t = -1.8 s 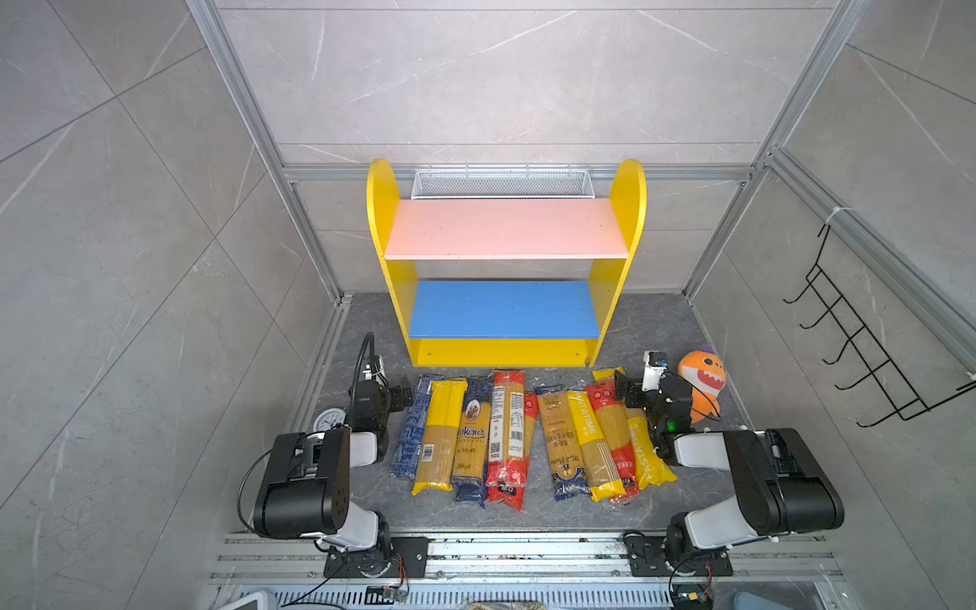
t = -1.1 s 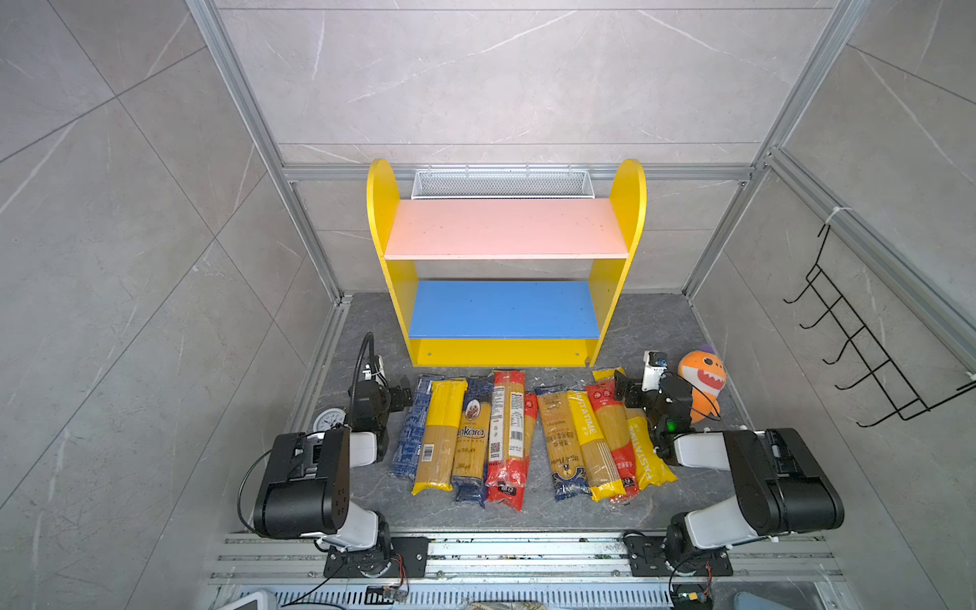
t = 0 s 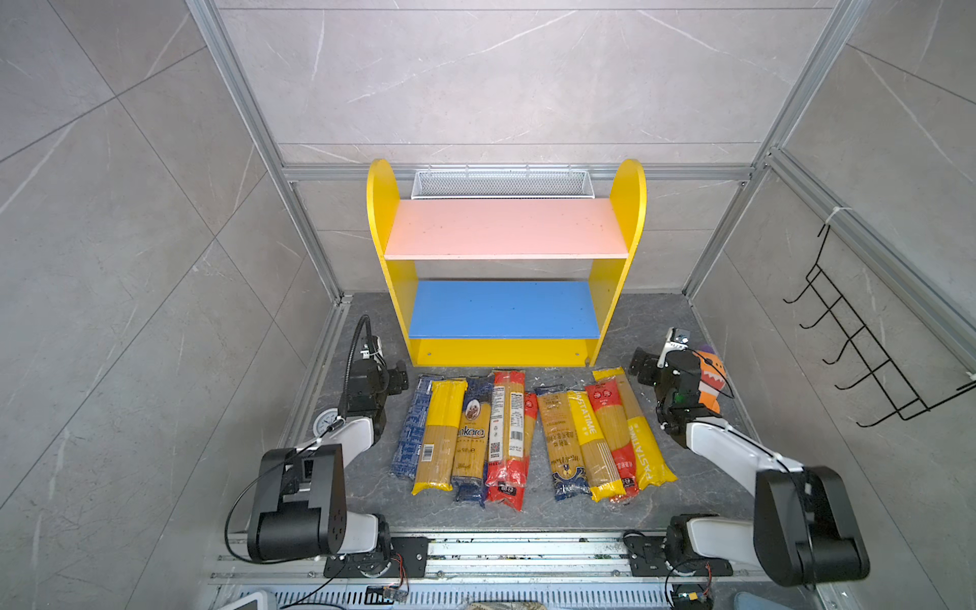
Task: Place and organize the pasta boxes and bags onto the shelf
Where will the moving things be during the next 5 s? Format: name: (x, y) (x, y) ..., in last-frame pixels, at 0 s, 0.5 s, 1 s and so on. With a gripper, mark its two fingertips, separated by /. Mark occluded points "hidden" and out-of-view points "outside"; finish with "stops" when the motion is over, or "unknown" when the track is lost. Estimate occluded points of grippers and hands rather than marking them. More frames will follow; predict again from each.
clear and navy spaghetti bag: (561, 442) (561, 442) (561, 442) (560, 442) (553, 442) (557, 445) (561, 446) (564, 429) (581, 395) (579, 307) (581, 231)
robot's left gripper: (368, 362)/(400, 359) (410, 361)/(446, 361) (430, 412)/(467, 410) (434, 420)/(471, 418) (433, 412)/(471, 412) (429, 413)/(467, 413) (425, 409)/(465, 409) (423, 408)/(464, 408) (430, 396)/(472, 398) (444, 380)/(486, 387) (472, 338)/(516, 352)
robot's right gripper: (637, 350)/(676, 359) (616, 366)/(658, 376) (566, 427)/(605, 425) (550, 470)/(588, 462) (543, 473)/(576, 467) (548, 467)/(562, 466) (558, 479)/(573, 477) (563, 463)/(578, 460) (583, 432)/(598, 427) (570, 359)/(587, 352) (572, 264)/(591, 262)

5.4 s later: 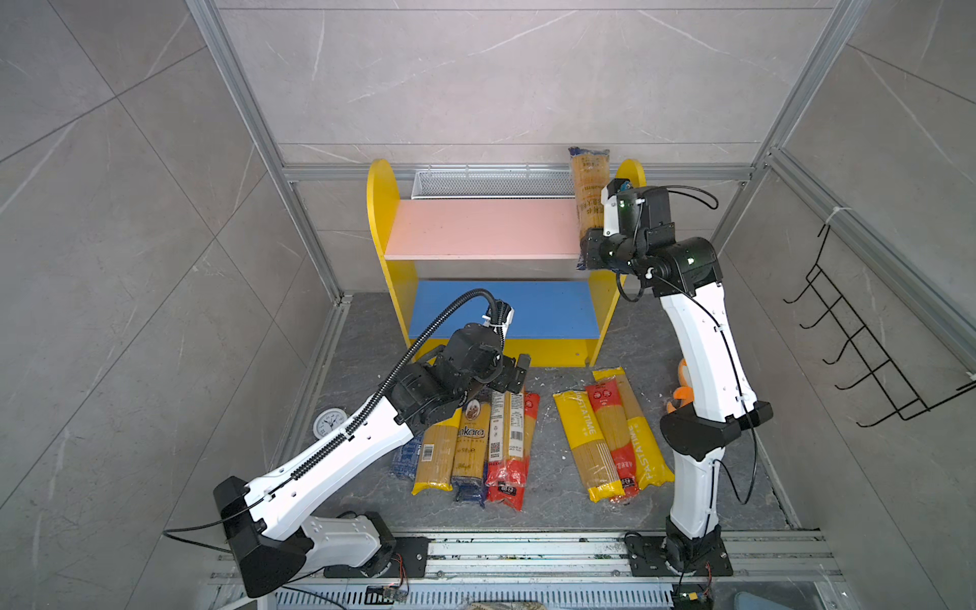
yellow spaghetti bag: (589, 445) (589, 445) (589, 445) (589, 445) (589, 445) (589, 445) (586, 445) (582, 444) (580, 443) (575, 454) (564, 449)
robot's left gripper: (483, 339)/(526, 357) (483, 340)/(525, 357) (475, 344)/(518, 361) (457, 352)/(501, 366) (442, 386)/(484, 395) (449, 415)/(487, 422) (456, 420)/(495, 428) (458, 412)/(498, 423) (452, 411)/(492, 421) (444, 412)/(485, 422) (437, 410)/(479, 419)
robot's right gripper: (582, 241)/(598, 241) (587, 238)/(604, 238) (581, 230)/(620, 230) (596, 243)/(644, 242) (586, 374)/(630, 369) (587, 442)/(629, 441) (576, 469)/(615, 469) (568, 476)/(607, 473) (574, 469)/(588, 469) (572, 481)/(586, 480) (566, 482)/(580, 481)

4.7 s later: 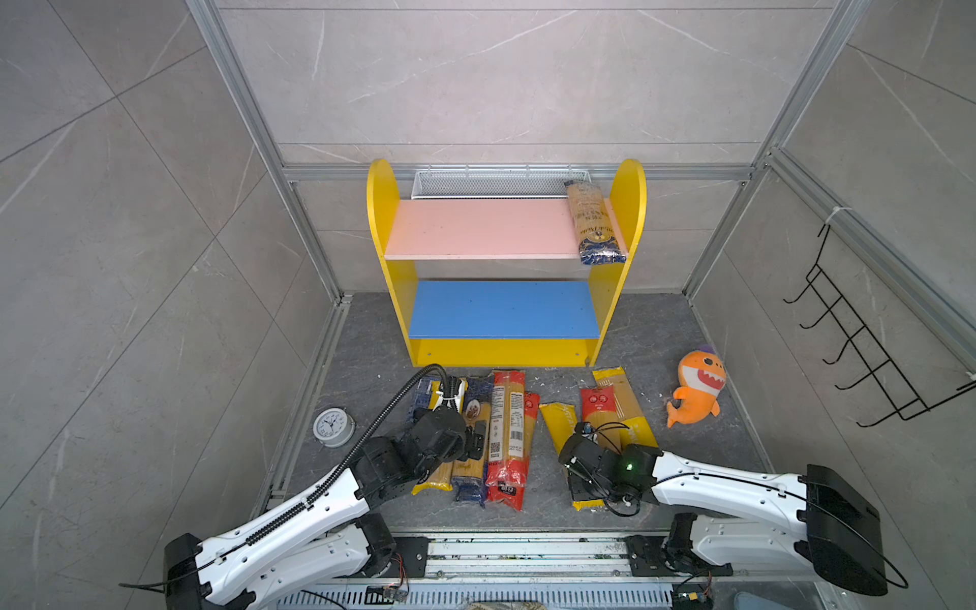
yellow spaghetti bag: (573, 456) (558, 444) (554, 401) (555, 327) (556, 254) (557, 180) (555, 191) (554, 216) stops
robot's left gripper: (444, 412)/(484, 423) (432, 407)/(475, 416) (428, 396)/(472, 404) (433, 388)/(478, 397) (440, 383)/(485, 394) (440, 382)/(484, 393) (441, 382)/(486, 394) (441, 381)/(485, 392) (432, 382)/(477, 393) (434, 403)/(478, 410) (446, 431)/(484, 432)
robot's right gripper: (570, 483)/(585, 481) (557, 474)/(570, 472) (559, 438)/(571, 433) (538, 353)/(553, 345) (504, 260)/(522, 252) (549, 224)/(567, 222) (547, 231)/(564, 229) (546, 224)/(572, 223) (542, 222)/(578, 221) (548, 278)/(587, 270) (580, 358)/(615, 351)

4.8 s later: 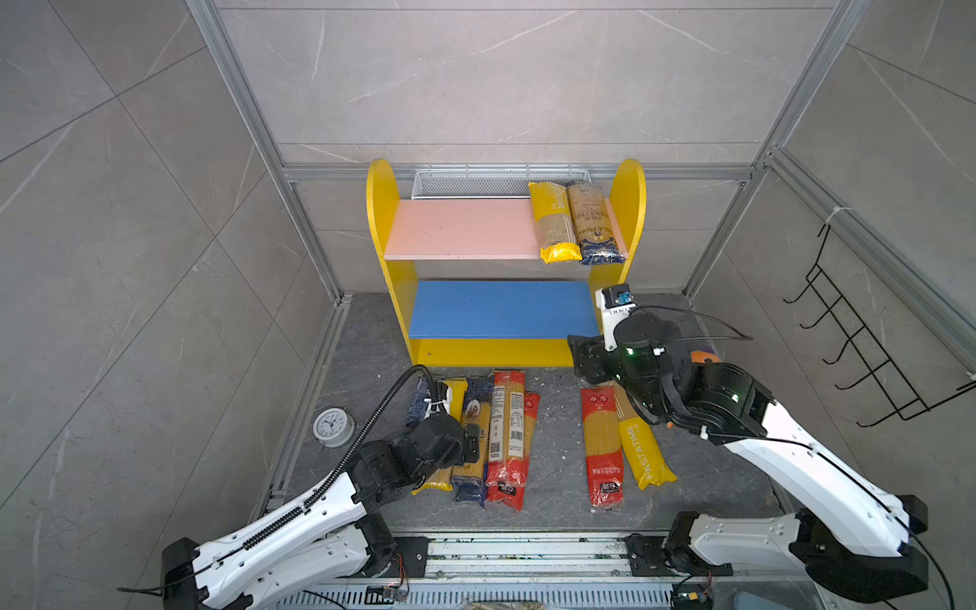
red spaghetti bag with white labels: (506, 430) (506, 430) (506, 430) (506, 430) (506, 430) (505, 425) (491, 424) (485, 398) (492, 343) (498, 287) (490, 233)
robot's left gripper: (438, 426)/(478, 428) (469, 443)/(507, 446) (489, 449)/(527, 454) (491, 450)/(529, 452) (499, 449)/(528, 451) (510, 444)/(518, 444) (492, 453)/(501, 454) (458, 445)/(467, 446) (433, 416)/(443, 419) (446, 354)/(457, 357) (462, 244)/(472, 243)
robot's right gripper: (568, 338)/(605, 329) (585, 404)/(618, 398) (593, 424)/(624, 417) (597, 430)/(629, 423) (596, 433)/(627, 428) (594, 435)/(626, 429) (592, 435)/(623, 430) (589, 435)/(619, 429) (589, 423)/(619, 417) (589, 410)/(619, 403) (584, 388)/(616, 380)

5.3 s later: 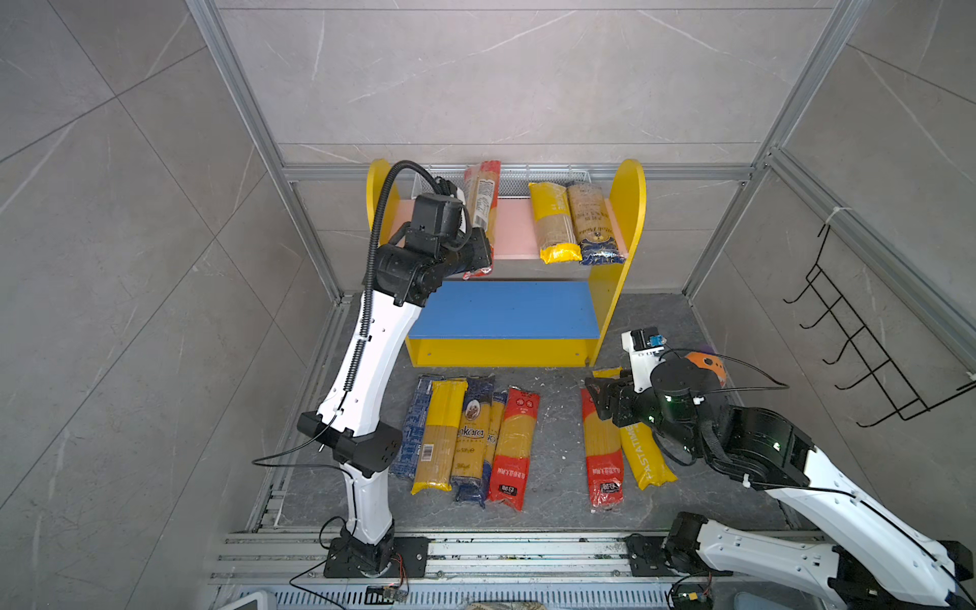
red spaghetti bag with white labels: (480, 218) (512, 212) (518, 221) stops
navy Ankara spaghetti bag: (473, 439) (473, 439) (473, 439) (473, 439) (473, 439) (473, 439) (473, 439) (473, 438) (471, 438) (468, 438) (459, 424)
robot's left gripper: (477, 242)/(486, 240) (510, 234)/(518, 230) (511, 223)/(535, 212) (481, 263)/(511, 255) (444, 395)/(473, 388) (457, 432)/(487, 426) (460, 448)/(492, 441) (465, 449)/(498, 444) (475, 451)/(493, 448) (469, 461)/(479, 460) (455, 450)/(465, 450)
robot's right gripper: (586, 380)/(619, 372) (584, 377)/(618, 370) (588, 376)/(624, 368) (591, 377)/(628, 370) (578, 399)/(613, 393) (566, 413)/(605, 408) (566, 418)/(606, 413) (568, 422)/(607, 416) stops

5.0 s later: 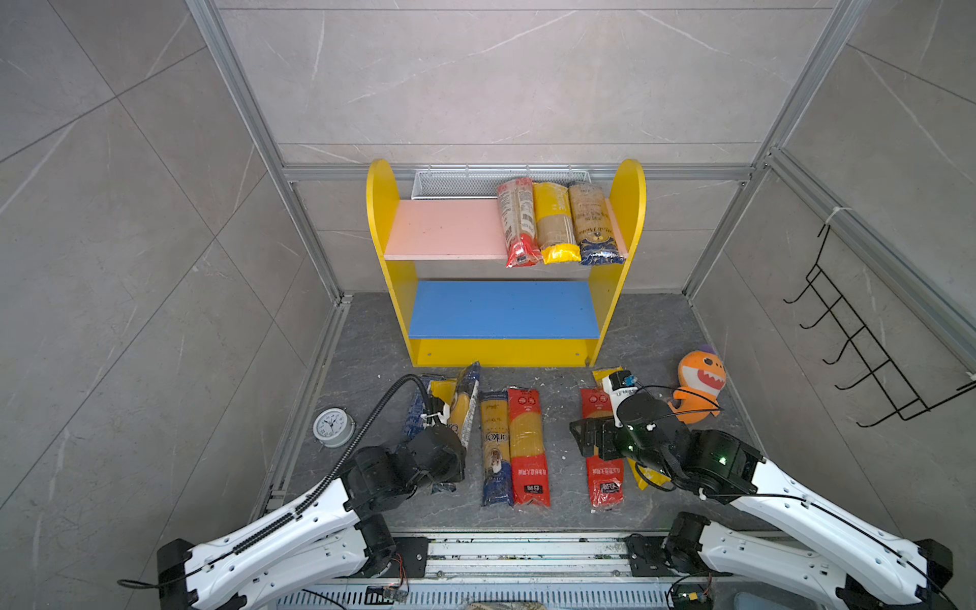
navy Ankara spaghetti bag: (459, 424) (435, 393) (465, 330) (520, 237) (491, 209) (476, 200) (490, 224) stops
robot's left gripper: (455, 450)/(465, 450) (428, 426)/(440, 426) (449, 372)/(462, 375) (491, 261)/(506, 264) (472, 229)/(484, 229) (474, 220)/(487, 217) (478, 204)/(506, 196) (447, 263)/(483, 257) (405, 390)/(443, 384) (409, 444)/(447, 435) (415, 461)/(455, 454)
robot's right gripper: (571, 426)/(609, 420) (568, 418)/(606, 411) (568, 413)/(606, 406) (577, 392)/(617, 383) (572, 383)/(615, 374) (577, 374)/(620, 368) (583, 376)/(625, 370) (579, 380)/(619, 373) (568, 409)/(606, 402) (564, 417)/(601, 411) (564, 420)/(602, 414)

